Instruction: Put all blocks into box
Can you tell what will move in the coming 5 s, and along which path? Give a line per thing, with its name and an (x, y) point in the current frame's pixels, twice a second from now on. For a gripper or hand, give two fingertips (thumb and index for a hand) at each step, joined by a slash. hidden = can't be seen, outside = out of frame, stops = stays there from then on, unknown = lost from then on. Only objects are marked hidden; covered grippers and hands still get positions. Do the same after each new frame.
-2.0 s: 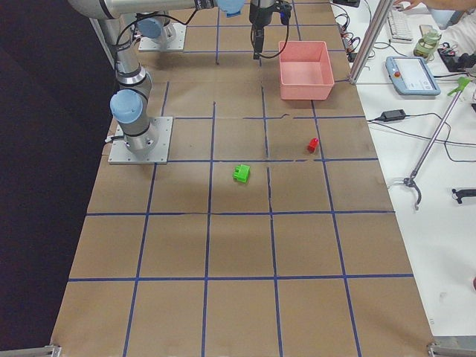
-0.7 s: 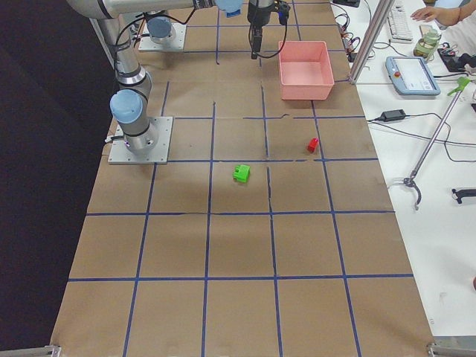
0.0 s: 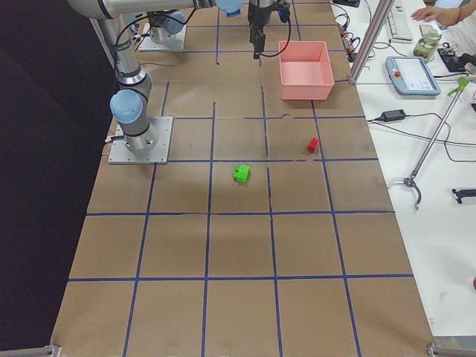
blue block: hidden hidden hidden hidden (234, 7) (240, 7) (253, 7) (271, 7) (286, 14) (291, 32) (296, 50)
robot's left gripper: outside outside (231, 0)/(239, 6) (233, 7)/(240, 13) (233, 10)/(238, 14) (240, 6)/(241, 7) (255, 3)/(255, 4) (275, 3)/(275, 3) (296, 13)/(296, 14) (303, 37)/(303, 38) (304, 42)/(304, 46)
robot's right gripper: (252, 44)/(256, 59) (252, 52)/(265, 67) (251, 81)/(272, 93) (240, 119)/(263, 131) (230, 144)/(252, 154) (226, 159)/(246, 167) (231, 167)/(251, 173) (234, 170)/(253, 175) (233, 171)/(252, 176) (233, 170)/(252, 176) (237, 172)/(250, 176)

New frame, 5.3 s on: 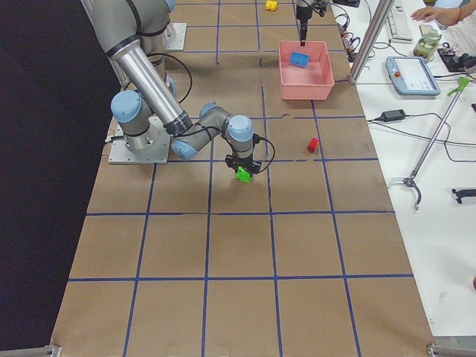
green block: (243, 175) (258, 150) (272, 126) (287, 101) (290, 95) (292, 89) (294, 84) (295, 83) (295, 83) hidden hidden
yellow block: (271, 5) (271, 5) (271, 5) (271, 5) (272, 5) (273, 4) (274, 4) hidden hidden hidden (304, 52)
robot's left gripper: (304, 35)/(303, 43) (291, 3)/(294, 13) outside outside outside/(269, 5) (273, 3)/(268, 9) (273, 4)/(269, 9) (278, 0)/(274, 5) outside/(289, 3) (302, 17)/(301, 23) (302, 49)/(302, 56)
robot's right gripper: (238, 172)/(251, 175) (249, 168)/(263, 172) (267, 142)/(281, 148) (282, 103)/(294, 109) (290, 65)/(301, 71) (291, 55)/(299, 62) (289, 63)/(299, 71) (298, 61)/(311, 71) (308, 85)/(324, 97) (307, 116)/(325, 127) (304, 133)/(322, 143)

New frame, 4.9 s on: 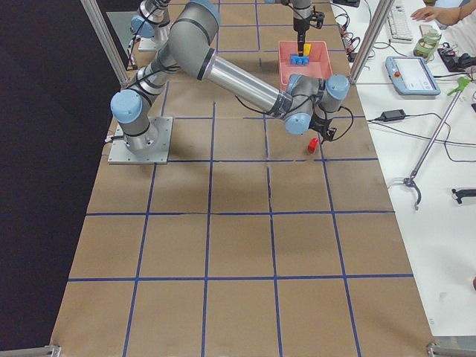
red block: (313, 145) (313, 145) (313, 144) (315, 137) (321, 116) (315, 96) (301, 75) (293, 67) (288, 70) (284, 72) (284, 72)
yellow block: (306, 49) (296, 64) (289, 75) (289, 75) hidden hidden (289, 75) stops
human hand: (416, 18)/(411, 16) (416, 18)/(411, 16) (416, 18)/(411, 16) (418, 20)/(412, 18) (422, 26)/(415, 25) (428, 28)/(423, 29) (434, 26)/(434, 30) (437, 25)/(439, 32) stops
robot's left gripper: (302, 45)/(302, 52) (302, 56)/(300, 65) (298, 32)/(296, 43) (275, 3)/(275, 13) outside/(260, 4) outside/(260, 2) outside/(261, 1) outside outside stops
robot's right gripper: (303, 132)/(321, 141) (305, 139)/(323, 147) (305, 141)/(319, 148) (310, 141)/(317, 145) (320, 125)/(328, 127) (315, 87)/(322, 90) (299, 66)/(304, 69) (292, 64)/(299, 68) (292, 59)/(306, 68) (290, 60)/(300, 73) (277, 52)/(279, 68)

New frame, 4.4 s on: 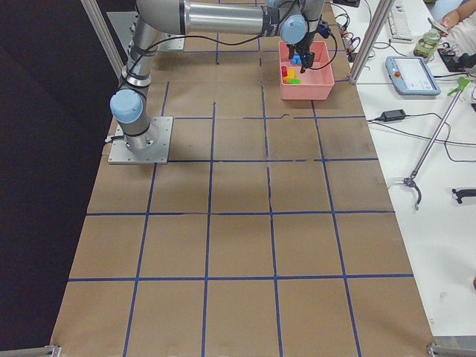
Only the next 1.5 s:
robot's right gripper: (291, 60)/(303, 72) (281, 55)/(285, 70) (256, 48)/(253, 63) (251, 50)/(247, 64)

